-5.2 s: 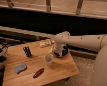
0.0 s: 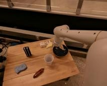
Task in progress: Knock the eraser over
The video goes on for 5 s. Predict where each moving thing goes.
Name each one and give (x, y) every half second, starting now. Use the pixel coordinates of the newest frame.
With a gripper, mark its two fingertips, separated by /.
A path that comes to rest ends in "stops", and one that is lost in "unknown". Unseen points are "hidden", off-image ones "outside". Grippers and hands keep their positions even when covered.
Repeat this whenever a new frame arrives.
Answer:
robot's right gripper: (48, 49)/(62, 49) (48, 49)/(62, 48) (48, 48)/(61, 48) (48, 47)/(61, 46) (48, 47)/(61, 46) (49, 47)/(59, 46) (44, 48)/(47, 47) (36, 49)/(37, 48) stops

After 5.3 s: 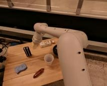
robot's right gripper: (34, 49)/(35, 49) (34, 48)/(35, 48) (33, 48)/(34, 47) (30, 48)/(31, 48) (29, 48)/(30, 48) (29, 49)/(29, 49) (28, 49)/(29, 49) (28, 49)/(29, 49) (29, 49)/(29, 49) (30, 48)/(30, 48) (30, 47)/(30, 46)

